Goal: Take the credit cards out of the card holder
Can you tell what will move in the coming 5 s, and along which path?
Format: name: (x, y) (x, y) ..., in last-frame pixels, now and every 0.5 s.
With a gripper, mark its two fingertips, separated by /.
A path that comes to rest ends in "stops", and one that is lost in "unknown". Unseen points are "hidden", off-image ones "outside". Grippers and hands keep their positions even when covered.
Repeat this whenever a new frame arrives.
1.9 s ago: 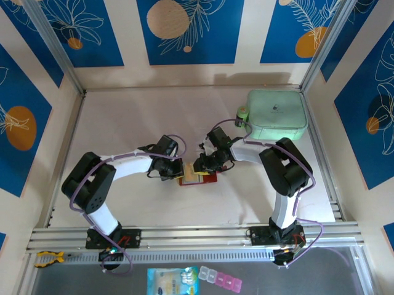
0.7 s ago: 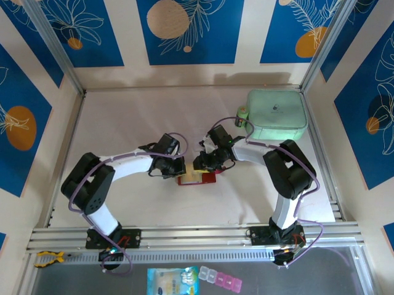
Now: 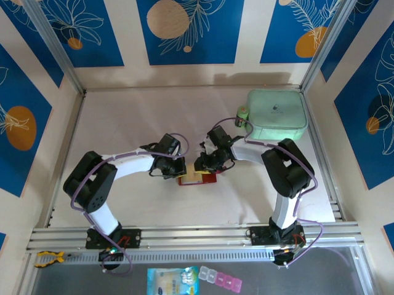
first gold credit card: (191, 172) (192, 172) (192, 172) (193, 172) (193, 172) (194, 172) (198, 170) (205, 166) (213, 153) (210, 133) (209, 141)
robot's left gripper: (185, 174)/(185, 174) (186, 173)/(186, 173) (187, 175)/(187, 174) (187, 175)/(187, 175) (187, 175)/(187, 175) (187, 175)/(187, 175) (187, 175)/(187, 175) (187, 175)/(187, 175) (188, 167)/(189, 167) (183, 167)/(184, 167) (180, 167)/(181, 167)
robot's right gripper: (196, 171)/(200, 171) (197, 169)/(200, 169) (202, 168)/(204, 169) (201, 171)/(204, 172) (198, 172)/(201, 173) (199, 173)/(200, 173) (204, 170)/(204, 170) (211, 168)/(211, 168) (218, 153)/(218, 153) (216, 132)/(216, 132) (213, 140)/(213, 140)

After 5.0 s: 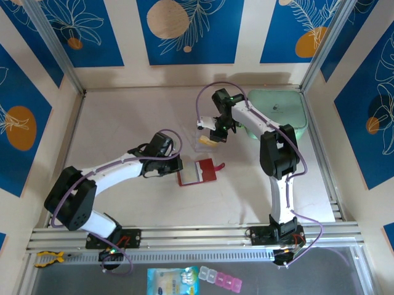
robot's left gripper: (180, 167)/(181, 167) (180, 167)/(181, 167) (181, 168)/(182, 168) (182, 168)/(183, 168) (183, 168)/(184, 168) (183, 168)/(184, 168) (181, 171)/(182, 171) (180, 176)/(180, 176) stops
robot's right gripper: (213, 140)/(213, 140) (212, 144)/(213, 140) (214, 139)/(216, 135) (219, 140)/(224, 135) (221, 150)/(230, 145) (221, 147)/(230, 143) (220, 144)/(229, 140) (205, 159)/(212, 158) (191, 171)/(199, 172) (185, 170)/(190, 171) (188, 171)/(193, 172)

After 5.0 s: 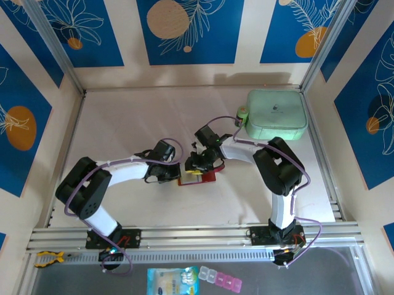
robot's left gripper: (178, 176)/(179, 176) (178, 176)/(178, 175) (180, 172)/(183, 171) (185, 172)/(189, 170) (190, 168)/(193, 167) (199, 166)/(203, 164) (203, 166)/(208, 163) (186, 167)/(189, 165) (181, 173)/(181, 172) stops
robot's right gripper: (188, 171)/(193, 172) (193, 171)/(198, 172) (194, 171)/(199, 172) (196, 171)/(199, 172) (197, 163)/(202, 165) (207, 159)/(211, 160) (210, 160)/(214, 162) (200, 168)/(205, 169) (194, 169)/(198, 170) (192, 170)/(196, 171) (191, 171)/(195, 172)

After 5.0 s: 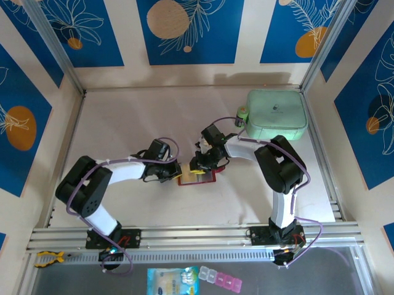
robot's left gripper: (180, 174)/(181, 173) (180, 174)/(181, 173) (181, 172)/(182, 172) (183, 174)/(183, 173) (183, 174)/(183, 173) (183, 174)/(183, 173) (183, 174)/(183, 173) (182, 173)/(182, 173) (189, 172)/(189, 172) stops
robot's right gripper: (191, 171)/(195, 172) (191, 172)/(194, 173) (190, 168)/(196, 170) (192, 168)/(197, 169) (192, 171)/(196, 172) (193, 172)/(197, 173) (194, 172)/(199, 173) (197, 169)/(202, 170) (198, 168)/(202, 169) (197, 170)/(202, 171) (195, 170)/(200, 172)

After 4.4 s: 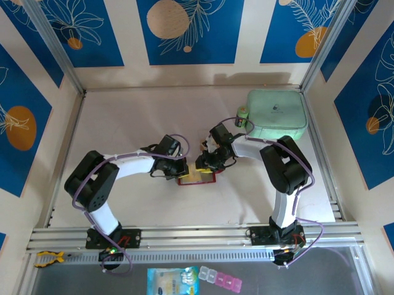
second gold credit card: (193, 173) (193, 172) (193, 172) (194, 172) (197, 170) (204, 168) (213, 163) (213, 145) (212, 140) (210, 142) (209, 144)
robot's left gripper: (187, 174)/(188, 174) (187, 175)/(188, 174) (187, 175)/(188, 174) (187, 174)/(187, 174) (187, 174)/(187, 174) (187, 174)/(187, 174) (187, 174)/(187, 173) (187, 171)/(187, 171) (185, 169)/(185, 169) (183, 170)/(184, 170) (181, 169)/(181, 168)
robot's right gripper: (197, 170)/(202, 171) (195, 170)/(200, 172) (196, 171)/(199, 172) (197, 170)/(198, 171) (201, 168)/(202, 169) (207, 166)/(208, 166) (216, 160)/(216, 160) (217, 144)/(217, 144) (215, 133)/(215, 133) (216, 138)/(217, 136) (212, 137)/(212, 135)

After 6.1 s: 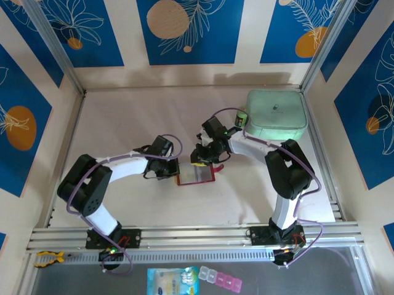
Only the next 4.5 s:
robot's left gripper: (177, 173)/(177, 173) (177, 174)/(177, 174) (177, 174)/(177, 174) (177, 174)/(177, 174) (177, 174)/(177, 174) (176, 173)/(176, 173) (181, 172)/(184, 171) (186, 172)/(190, 170) stops
robot's right gripper: (193, 163)/(196, 164) (191, 166)/(196, 168) (185, 170)/(191, 171) (185, 172)/(192, 173) (189, 172)/(196, 172) (192, 171)/(198, 172) (193, 171)/(198, 173) (195, 171)/(199, 172) (195, 170)/(199, 172) (195, 165)/(199, 167)

